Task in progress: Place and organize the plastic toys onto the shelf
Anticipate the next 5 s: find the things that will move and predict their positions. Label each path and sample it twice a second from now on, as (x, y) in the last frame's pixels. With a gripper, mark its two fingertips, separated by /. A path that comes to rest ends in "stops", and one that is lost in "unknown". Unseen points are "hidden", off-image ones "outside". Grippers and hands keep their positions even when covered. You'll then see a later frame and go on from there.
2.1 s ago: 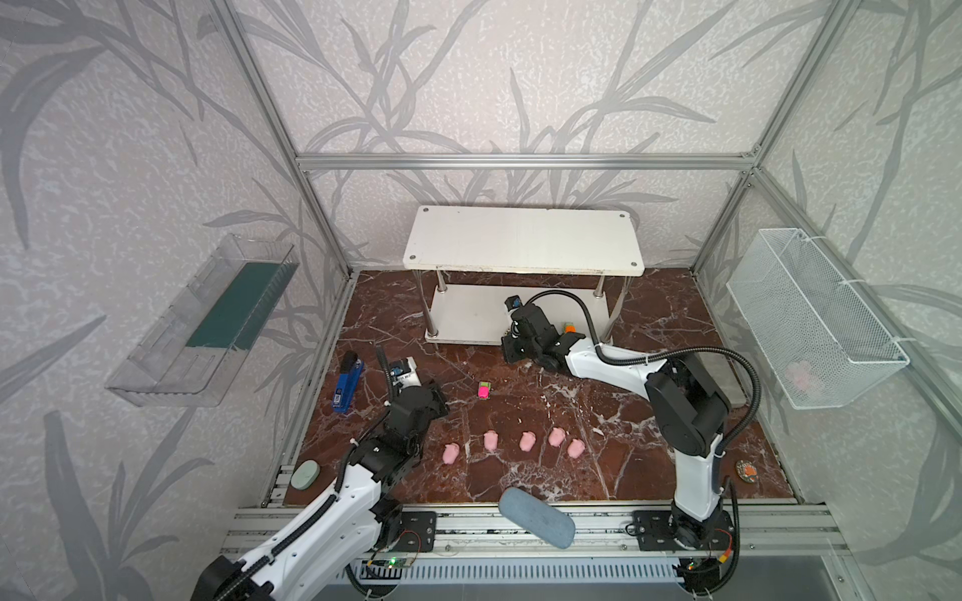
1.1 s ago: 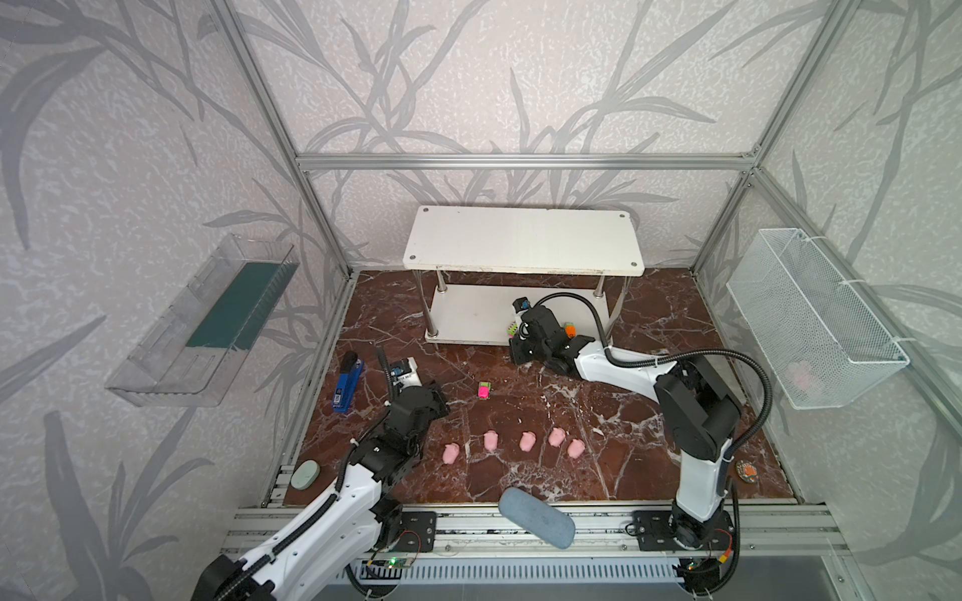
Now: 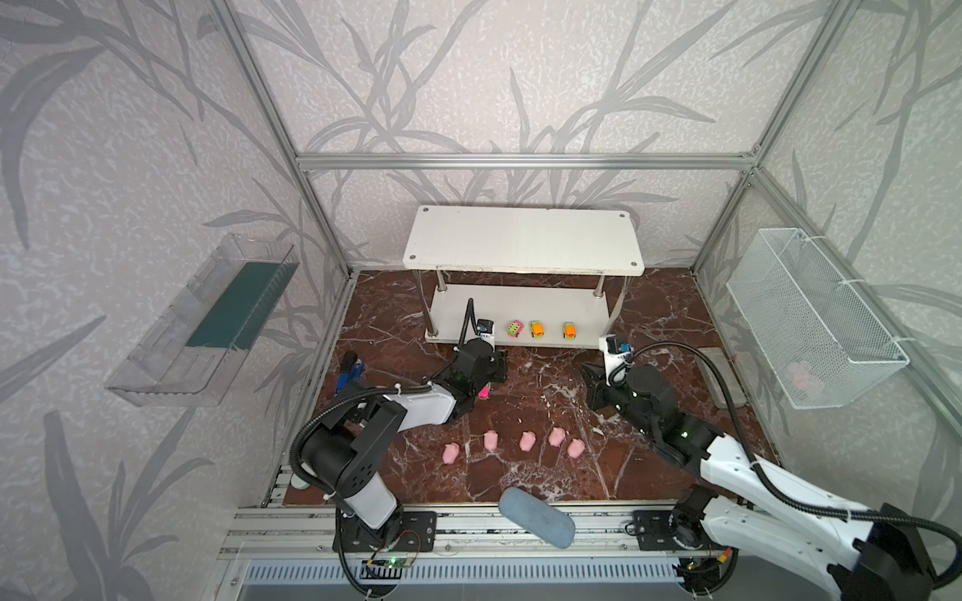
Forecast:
left gripper: (484, 346)/(507, 350) (504, 334)/(525, 340) (505, 331)/(527, 337) (501, 329)/(520, 334) (503, 326)/(522, 330) (505, 324)/(522, 329) (506, 323)/(521, 328) (507, 322)/(520, 326) (506, 322)/(520, 325) (500, 322)/(517, 325) (484, 324)/(506, 326)

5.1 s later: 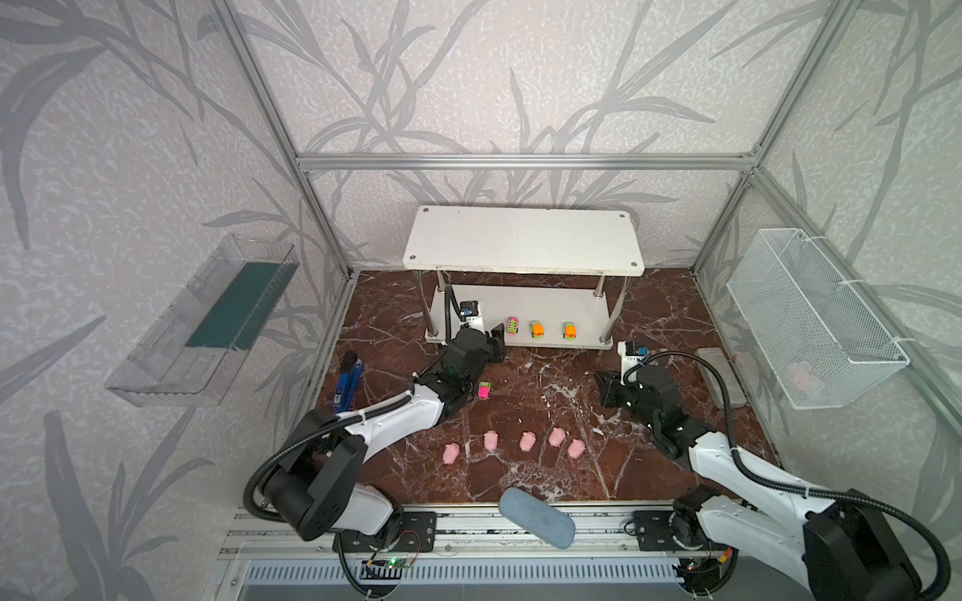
left gripper: (479, 325)/(504, 326) (465, 376)/(490, 378) (466, 392)/(490, 395) (474, 390)/(498, 393) (477, 388)/(498, 392) (477, 388)/(495, 392) (478, 389)/(492, 392) (467, 367)/(481, 370) (459, 342)/(472, 345) (467, 331)/(480, 334) (469, 329)/(482, 331)

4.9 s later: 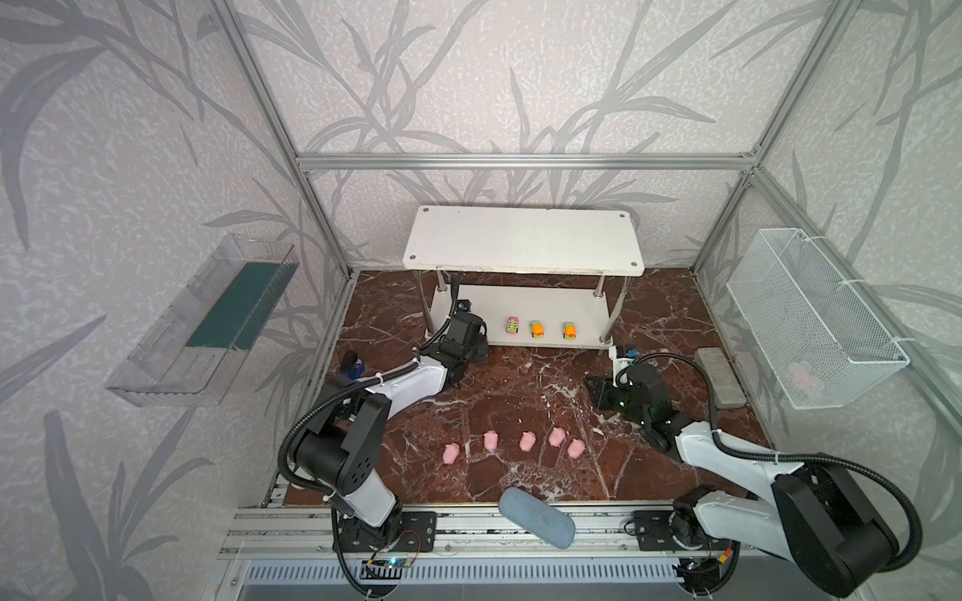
left gripper: (469, 329)/(483, 332) (468, 327)/(482, 329) (467, 326)/(481, 327) (466, 325)/(479, 326) (466, 323)/(479, 325) (464, 323)/(478, 325) (459, 322)/(479, 325) (455, 323)/(478, 325) (446, 347)/(471, 347) (427, 379)/(454, 376) (409, 386)/(437, 383)
right gripper: (585, 377)/(609, 373) (584, 377)/(608, 373) (583, 377)/(607, 373) (583, 377)/(607, 373) (582, 379)/(606, 374) (582, 379)/(606, 374) (582, 379)/(606, 374) (582, 379)/(606, 374) (580, 382)/(604, 376) (582, 400)/(604, 392) (577, 433)/(598, 424)

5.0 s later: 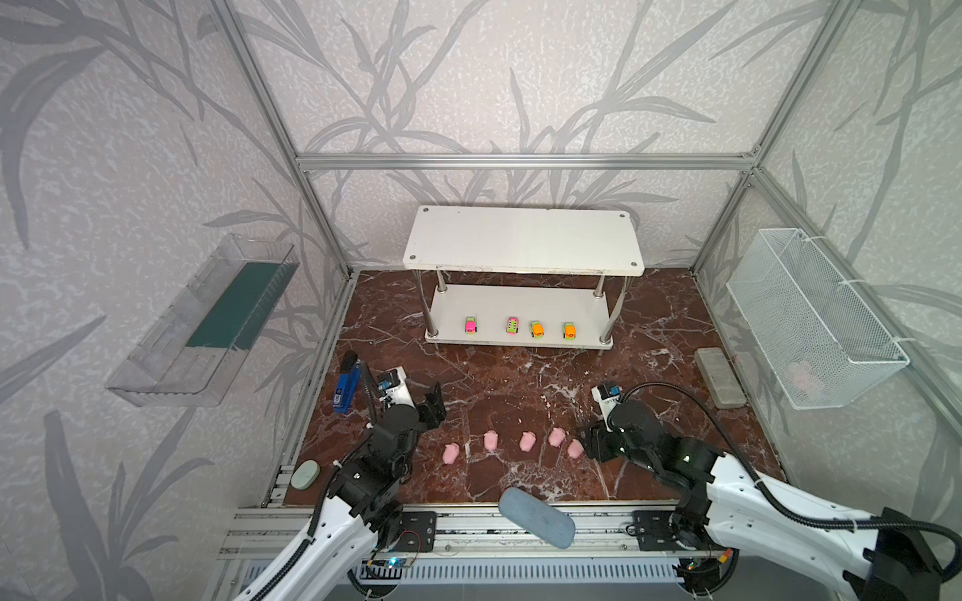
pink toy pig: (576, 448) hidden hidden hidden hidden hidden hidden hidden hidden (607, 279) hidden
left gripper: (409, 386)/(437, 383) (414, 382)/(442, 379) (419, 378)/(447, 375) (423, 376)/(450, 373) (424, 376)/(451, 374) stops
right gripper: (577, 433)/(598, 424) (574, 441)/(592, 429) (570, 449)/(586, 434) (569, 454)/(582, 438) (570, 453)/(582, 440) (571, 452)/(582, 441) (572, 452)/(580, 441) (575, 447)/(584, 437) (586, 413)/(597, 404) (597, 307)/(612, 299) (596, 246)/(611, 240)

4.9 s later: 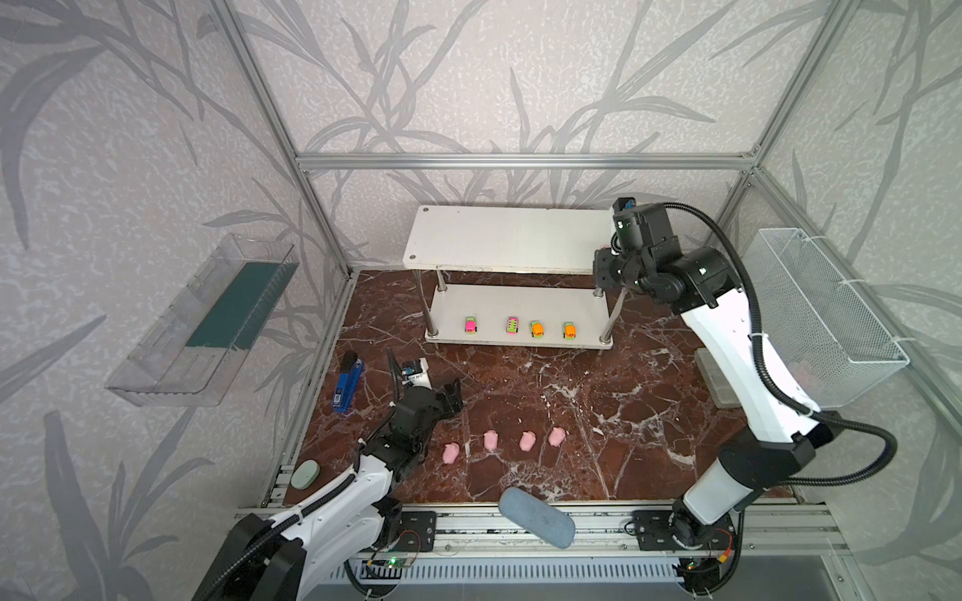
right gripper: (598, 255)/(613, 249) (598, 239)/(613, 233) (606, 240)/(621, 234) (602, 243)/(617, 237) (601, 243)/(616, 237) (602, 241)/(622, 231) (623, 262)/(647, 252) (608, 380)/(632, 369) (570, 438)/(587, 423) (557, 440)/(573, 425) (549, 442)/(564, 428)

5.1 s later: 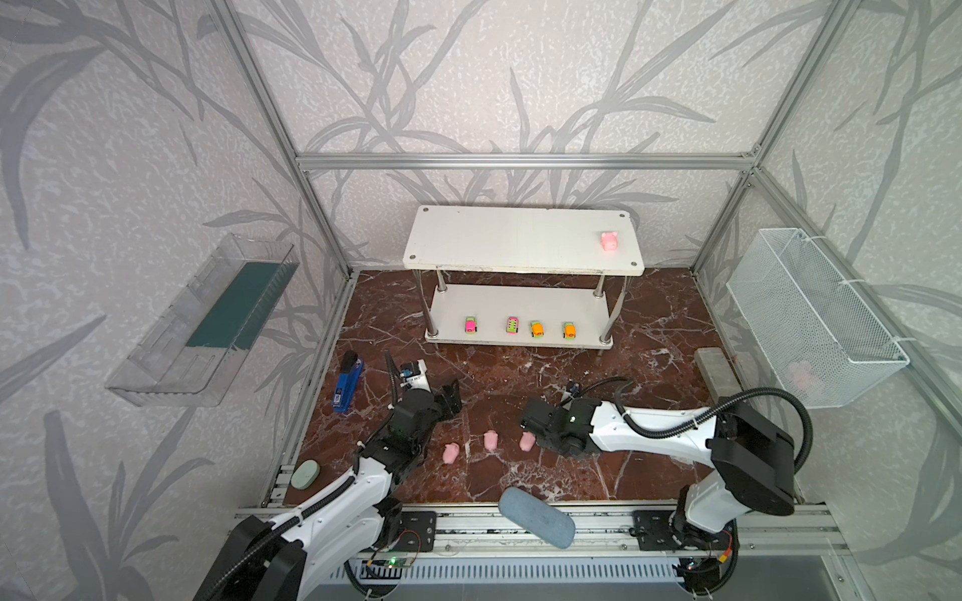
right gripper: (549, 442)/(564, 428) (552, 442)/(562, 430) (549, 440)/(558, 428) (564, 393)/(576, 382) (562, 308)/(575, 300) (560, 250)/(575, 244) (563, 248)/(578, 242) (562, 247)/(577, 241) (562, 246)/(577, 240) (558, 246)/(579, 238) (559, 241)/(582, 232)

